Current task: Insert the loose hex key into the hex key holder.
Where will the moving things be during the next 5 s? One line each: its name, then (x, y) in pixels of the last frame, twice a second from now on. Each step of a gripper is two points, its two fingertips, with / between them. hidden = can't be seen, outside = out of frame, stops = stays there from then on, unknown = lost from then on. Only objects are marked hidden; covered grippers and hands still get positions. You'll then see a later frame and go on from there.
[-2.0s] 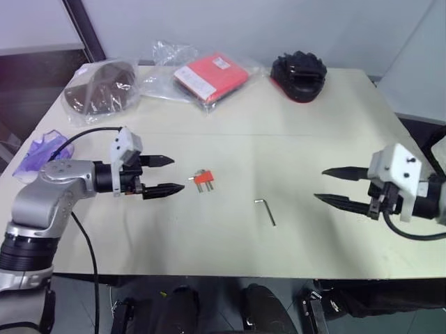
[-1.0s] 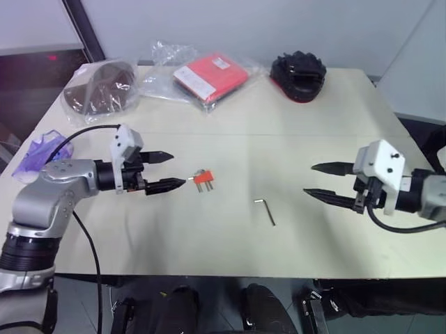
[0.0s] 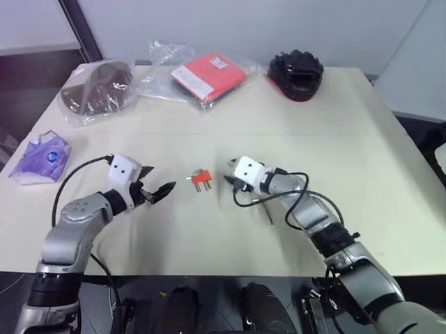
orange hex key holder with keys: (202, 179) (197, 180) (191, 181) (187, 182) (184, 182) (209, 162) (217, 146) (216, 142) (217, 145) (217, 146) (212, 153)
left gripper: (155, 167)/(176, 182) (152, 164)/(175, 178) (151, 164)/(174, 178) (151, 163)/(175, 177) (151, 162)/(175, 176) (178, 139)/(198, 157) (212, 128)/(224, 149) (223, 130)/(229, 145) (223, 136)/(229, 144) (222, 138)/(229, 146) (218, 145)/(224, 151)
right gripper: (229, 161)/(223, 176) (215, 166)/(208, 180) (201, 173)/(195, 186) (196, 176)/(190, 191) (192, 177)/(188, 188) (216, 157)/(216, 169) (223, 139)/(226, 149) (223, 135)/(227, 145) (224, 135)/(227, 147) (222, 137)/(226, 148) (232, 113)/(233, 145)

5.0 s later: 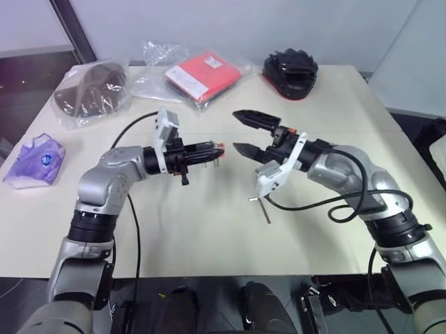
orange hex key holder with keys: (212, 153) (206, 149) (203, 145) (202, 143) (208, 143) (213, 138) (215, 131) (218, 125) stops
silver L-shaped hex key: (262, 208) (262, 208) (262, 208) (264, 208) (266, 131) (253, 90) (241, 90) (229, 90) (227, 89) (229, 89) (230, 92)
left gripper: (218, 145)/(224, 151) (211, 141)/(217, 147) (208, 137)/(215, 143) (208, 134)/(215, 140) (213, 134)/(220, 140) (218, 129)/(225, 135) (220, 121)/(228, 128) (223, 114)/(231, 120) stops
right gripper: (232, 113)/(233, 145) (261, 147)/(245, 177) (270, 191)/(251, 209) (263, 197)/(257, 201) (264, 116)/(261, 118) (253, 69)/(249, 71) (242, 68)/(238, 71) (231, 68)/(227, 70) (231, 67)/(226, 70) (233, 67)/(228, 70) (234, 71)/(229, 74)

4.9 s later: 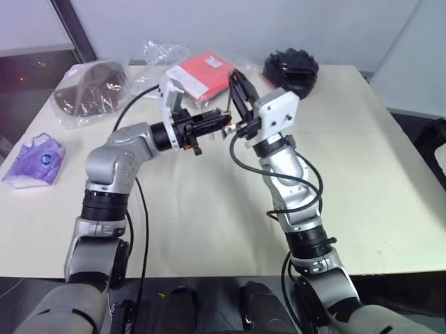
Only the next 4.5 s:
orange hex key holder with keys: (220, 123) (218, 122) (216, 121) (213, 121) (214, 123) (235, 148) (252, 176) (252, 192) (252, 198) (252, 198)
silver L-shaped hex key: (231, 90) (229, 100) (227, 109) (223, 118) (225, 123) (246, 147) (262, 175) (260, 191) (260, 197) (261, 197)
left gripper: (224, 113)/(232, 118) (224, 111)/(231, 116) (223, 110)/(231, 115) (221, 110)/(229, 115) (223, 112)/(231, 116) (244, 136)/(252, 140) (260, 165)/(267, 168) (260, 183)/(267, 187) (243, 179)/(257, 190) (210, 159)/(223, 179)
right gripper: (234, 69)/(229, 72) (232, 78)/(228, 81) (231, 87)/(226, 90) (238, 89)/(224, 97) (261, 109)/(241, 121) (292, 133)/(272, 142) (308, 143)/(288, 151) (316, 148)/(295, 156) (317, 162)/(298, 172) (313, 194)/(300, 209)

